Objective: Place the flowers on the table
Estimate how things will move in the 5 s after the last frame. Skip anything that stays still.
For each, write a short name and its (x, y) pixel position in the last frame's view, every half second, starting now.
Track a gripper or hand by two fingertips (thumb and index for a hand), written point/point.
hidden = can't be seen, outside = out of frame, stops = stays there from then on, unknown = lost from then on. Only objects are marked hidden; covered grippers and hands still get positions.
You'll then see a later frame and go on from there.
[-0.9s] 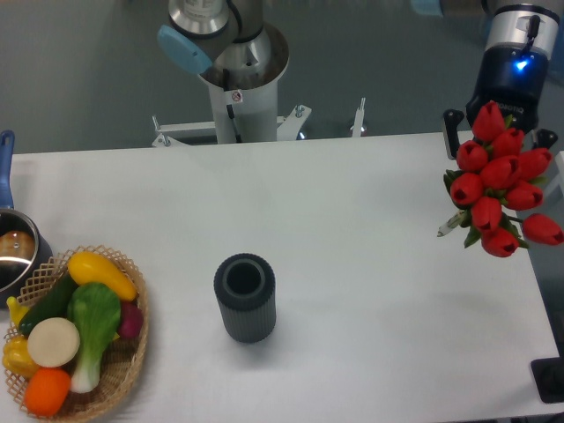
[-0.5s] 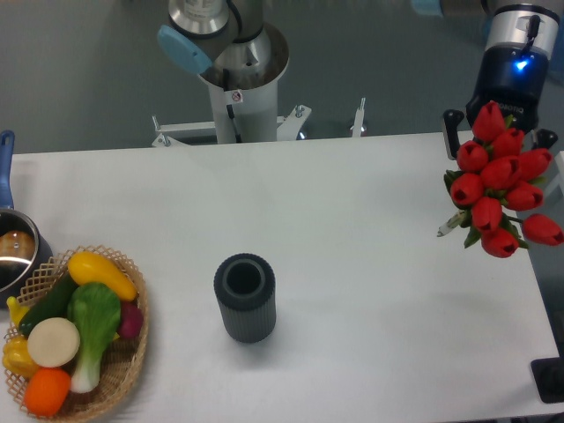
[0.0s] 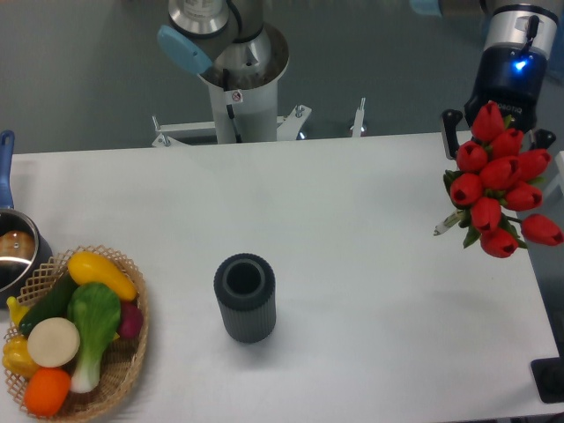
red tulip bouquet: (494, 188) (496, 188) (493, 200) (457, 227) (417, 264) (382, 294) (371, 300) (362, 303) (364, 305) (384, 309) (400, 309)
human hand: outside outside outside outside outside outside outside outside outside (216, 400)/(227, 386) (219, 345)/(267, 325)
gripper: (488, 203)/(463, 197) (488, 200)/(463, 194) (490, 199)/(465, 198) (463, 213)/(440, 214) (419, 251)/(399, 249) (391, 279)/(372, 276) (382, 283)/(365, 279) (372, 288)/(354, 283) (384, 290)/(345, 279) (411, 287)/(361, 276) (475, 255)/(414, 250)

